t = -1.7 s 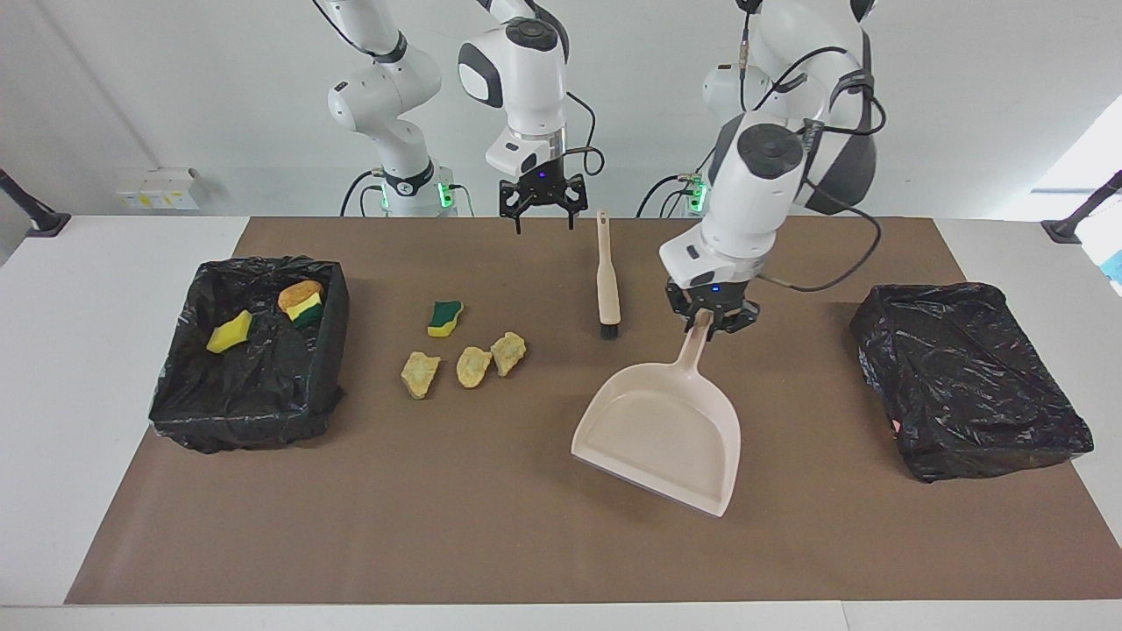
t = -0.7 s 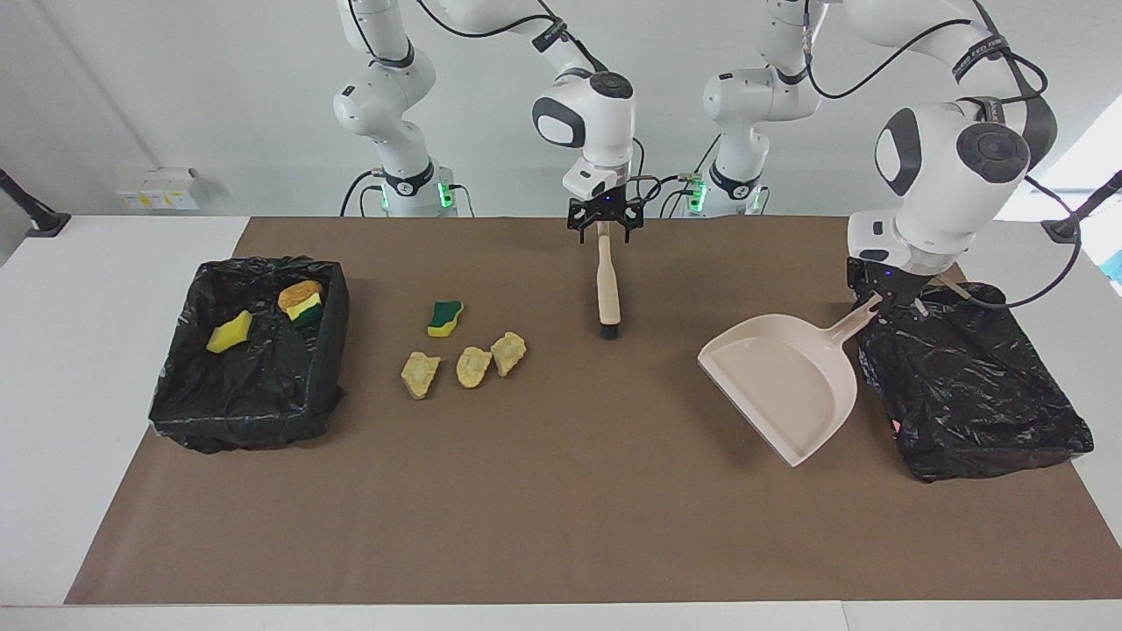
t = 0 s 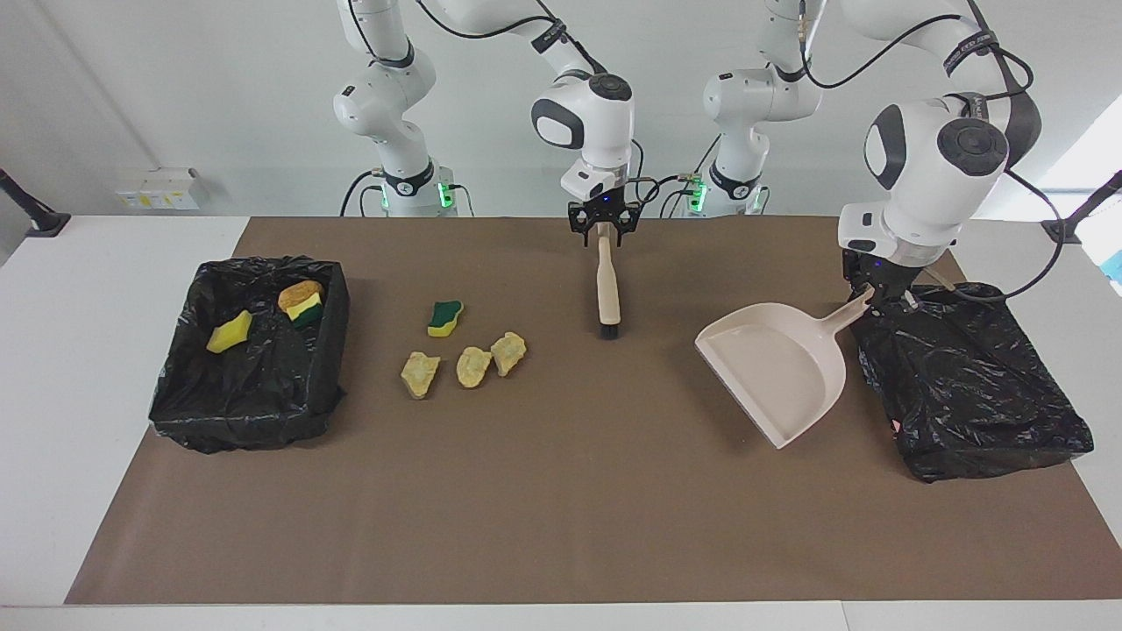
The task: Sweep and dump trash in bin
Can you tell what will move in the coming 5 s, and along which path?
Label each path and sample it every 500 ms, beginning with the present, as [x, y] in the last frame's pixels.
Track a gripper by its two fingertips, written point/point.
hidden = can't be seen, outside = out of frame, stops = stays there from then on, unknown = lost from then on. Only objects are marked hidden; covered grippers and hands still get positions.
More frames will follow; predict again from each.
beige dustpan: [778, 368] [778, 368] [777, 366] [743, 356] [699, 356] [680, 359] [678, 359] [666, 359] [647, 357] [630, 354] [627, 355]
beige hand brush: [607, 279] [603, 279] [580, 277] [498, 285] [420, 296] [389, 305] [412, 302] [446, 312] [476, 328] [425, 340] [405, 350]
yellow-green sponge piece: [445, 317] [445, 317] [445, 317] [445, 317] [445, 317] [445, 317] [448, 316] [473, 327] [505, 341] stops
pale yellow scrap: [419, 373] [419, 373] [419, 373] [419, 373] [419, 373] [419, 373] [424, 373] [429, 382] [433, 392] [432, 390] [444, 385]
pale yellow scrap: [473, 366] [473, 366] [473, 366] [473, 366] [473, 366] [473, 366] [473, 366] [482, 372] stops
robot's left gripper: [856, 303]/[869, 316] [856, 303]/[869, 316] [859, 302]/[872, 316] [837, 307]/[845, 321] [773, 318]/[780, 331] [757, 319]/[764, 332] [757, 319]/[764, 332] [756, 319]/[763, 332] [724, 317]/[731, 330] [708, 314]/[715, 327] [703, 313]/[710, 325]
robot's right gripper: [588, 244]/[618, 244] [596, 246]/[607, 246] [585, 239]/[597, 240] [510, 237]/[523, 240] [432, 247]/[445, 249] [385, 260]/[397, 261] [409, 262]/[420, 262] [440, 263]/[452, 264] [491, 280]/[503, 282] [433, 289]/[445, 291] [388, 303]/[401, 303]

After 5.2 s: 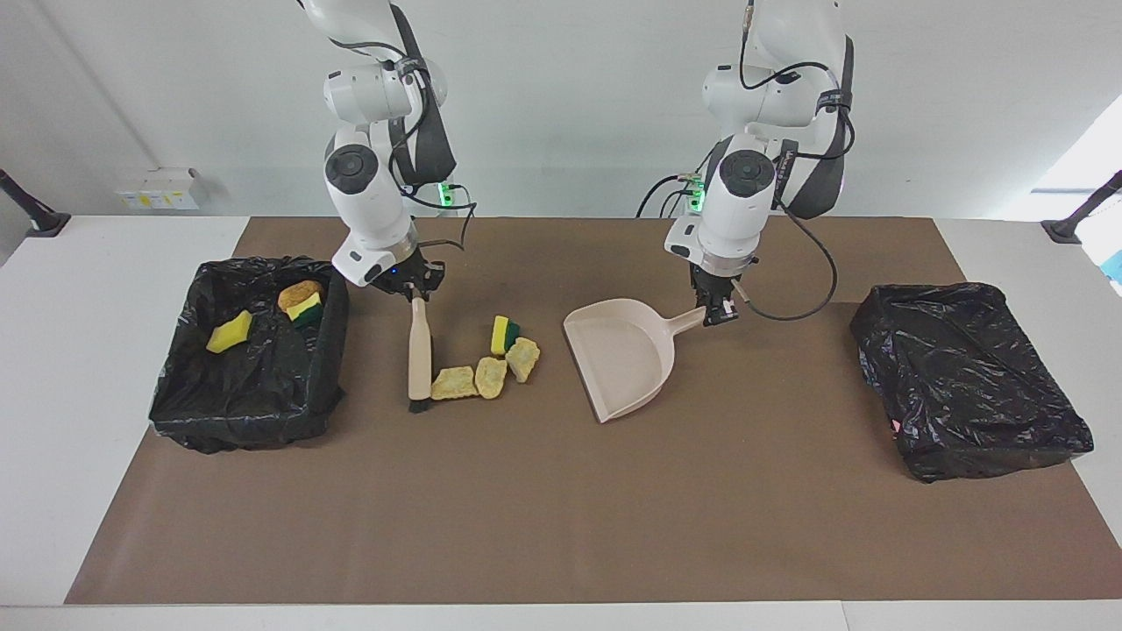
beige dustpan: [626, 356] [626, 356] [626, 356] [626, 356] [629, 358] [649, 368] [722, 372] [844, 350] [949, 326] [1009, 317] [1038, 321]
beige hand brush: [419, 349] [485, 342] [569, 330] [590, 328] [547, 323] [543, 304] [579, 274] [609, 261] stops
yellow-green sponge piece: [505, 335] [524, 323] [574, 313] [601, 312] [592, 321] [611, 332] [674, 337] [786, 315] [885, 296] [941, 294] [948, 304]
pale yellow scrap: [454, 382] [515, 370] [595, 358] [624, 360] [615, 364] [642, 377] [717, 385] [842, 362] [947, 339] [1002, 331] [998, 339]
pale yellow scrap: [491, 377] [540, 354] [611, 333] [627, 334] [622, 337] [643, 347] [711, 351] [828, 328] [930, 306] [988, 298] [994, 307]
pale yellow scrap: [522, 358] [560, 336] [615, 316] [639, 324] [639, 327] [658, 334] [724, 334] [837, 306] [936, 284] [995, 279] [1009, 291]
robot's left gripper: [701, 312]/[708, 325] [701, 312]/[708, 325] [701, 312]/[708, 324] [701, 312]/[708, 324] [703, 312]/[710, 325] [715, 316]/[724, 329] [787, 312]/[799, 324] [909, 277]/[925, 288] [1030, 244]/[1049, 254] [1075, 236]/[1095, 246] [1120, 235]/outside
robot's right gripper: [414, 299]/[426, 298] [482, 293]/[494, 292] [567, 280]/[579, 280] [597, 277]/[609, 276] [537, 272]/[550, 272] [532, 255]/[546, 256] [582, 226]/[594, 226] [606, 223]/[618, 223] [596, 226]/[627, 226] [557, 217]/[604, 216] [483, 228]/[535, 219]

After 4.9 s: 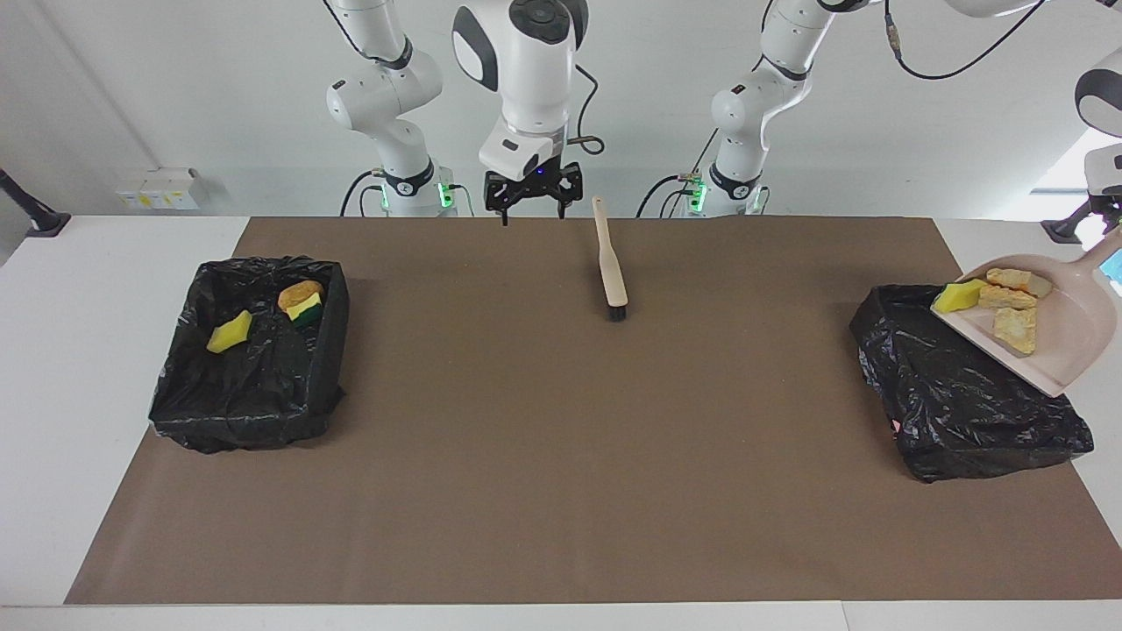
beige dustpan: [1033, 317] [1052, 329] [1072, 326] [1069, 325] [1000, 333] [870, 348] [734, 372] [639, 402] [611, 410] stops
yellow-green sponge piece: [959, 296] [922, 322] [915, 314] [912, 310] hidden [912, 310] stops
pale yellow scrap: [1015, 330] [961, 362] [979, 370] [988, 373] hidden [987, 370] stops
pale yellow scrap: [1006, 298] [968, 331] [984, 341] [991, 347] hidden [992, 333] stops
pale yellow scrap: [1019, 282] [987, 311] [992, 323] hidden hidden [989, 300] stops
robot's left gripper: [1113, 231]/outside outside outside outside [1096, 220]/outside [871, 246]/[892, 252] [738, 284]/[756, 288] [623, 323]/[640, 326] [607, 331]/[623, 333] stops
robot's right gripper: [508, 222]/[560, 216] [401, 245]/[457, 230] [301, 251]/[364, 243] [247, 246]/[310, 244] [254, 234]/[317, 235] [253, 235]/[316, 236] [253, 234]/[315, 235] [242, 232]/[304, 235] [239, 230]/[302, 233] [256, 230]/[318, 233] [261, 224]/[324, 227]

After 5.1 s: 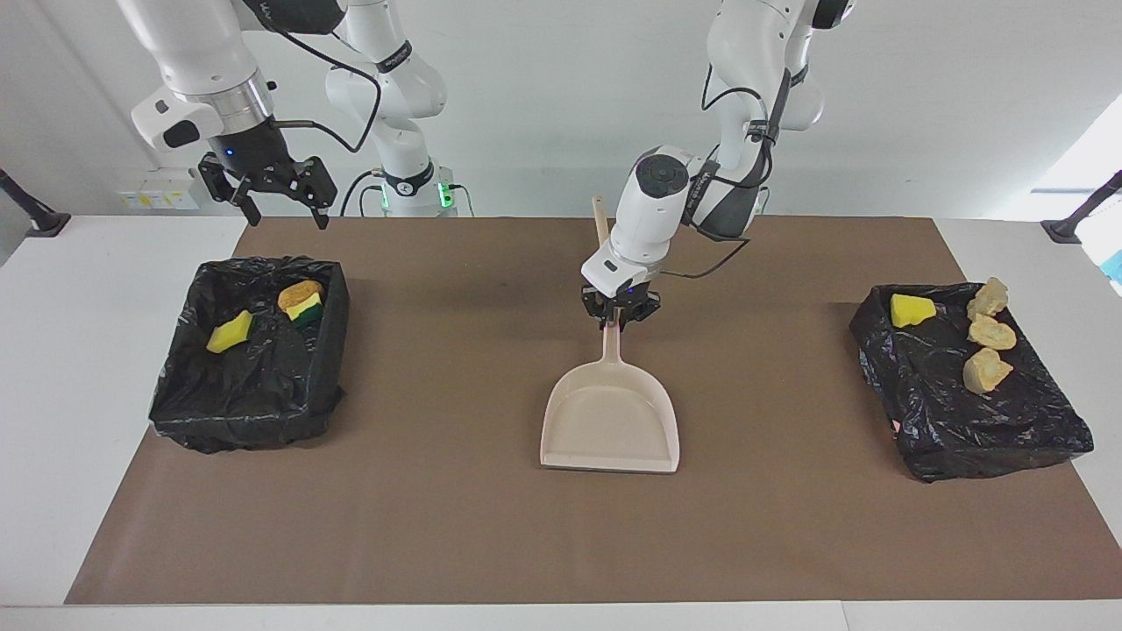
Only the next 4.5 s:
robot's left gripper: [602, 328]/[618, 330] [603, 330]/[619, 331] [603, 332]/[619, 332] [593, 330]/[637, 332] [641, 343]/[691, 343] [754, 313]/[807, 317] [819, 258]/[875, 264] [843, 213]/[905, 219] [853, 211]/[915, 216] [854, 212]/[916, 216]

